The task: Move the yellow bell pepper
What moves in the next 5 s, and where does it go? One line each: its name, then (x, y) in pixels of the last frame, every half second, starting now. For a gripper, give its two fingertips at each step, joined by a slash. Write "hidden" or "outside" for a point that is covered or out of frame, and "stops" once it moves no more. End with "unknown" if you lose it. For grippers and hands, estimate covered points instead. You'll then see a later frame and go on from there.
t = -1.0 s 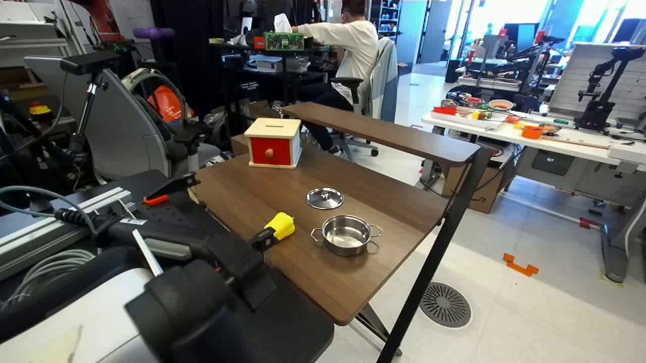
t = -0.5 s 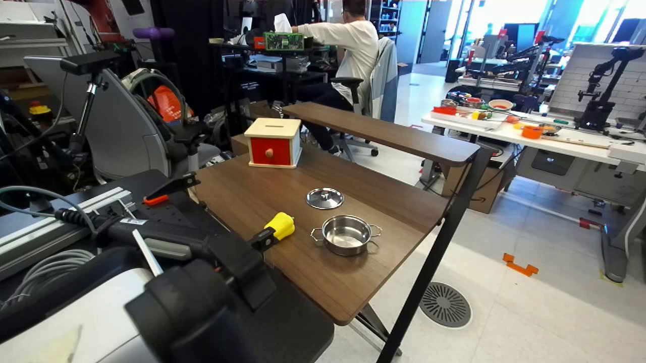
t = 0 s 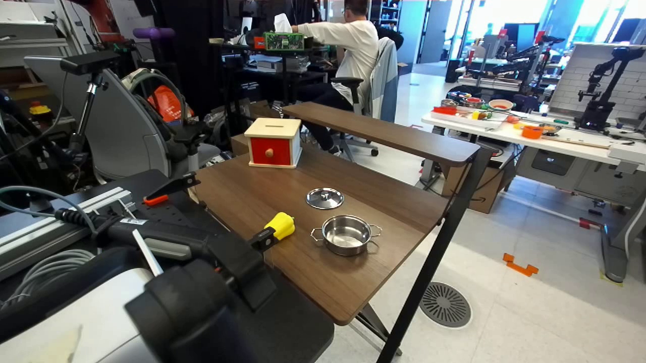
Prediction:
yellow bell pepper: (281, 226) (281, 226) (281, 226) (281, 226) (281, 226) (281, 226) (280, 226) (279, 221) (287, 202) (302, 177) (307, 169)
gripper: (150, 13)/outside (205, 84)/(193, 68) (237, 154)/(225, 136) (259, 194)/(245, 174) (284, 214)/(266, 195) (285, 227)/(268, 207) (287, 231)/(271, 213) (288, 232)/(279, 222) (296, 210)/(289, 201) (316, 177)/(309, 169) (315, 176)/(310, 167)

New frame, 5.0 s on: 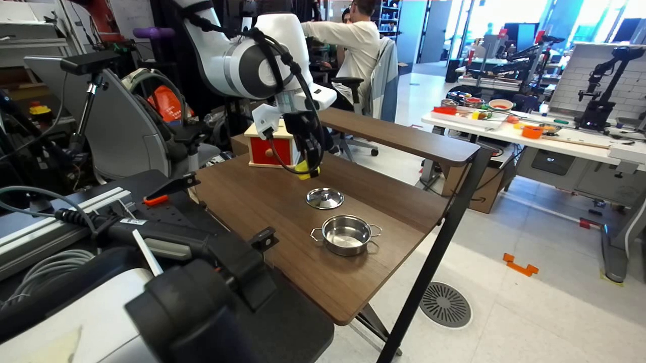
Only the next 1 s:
yellow bell pepper: (307, 169) (313, 176) (317, 178)

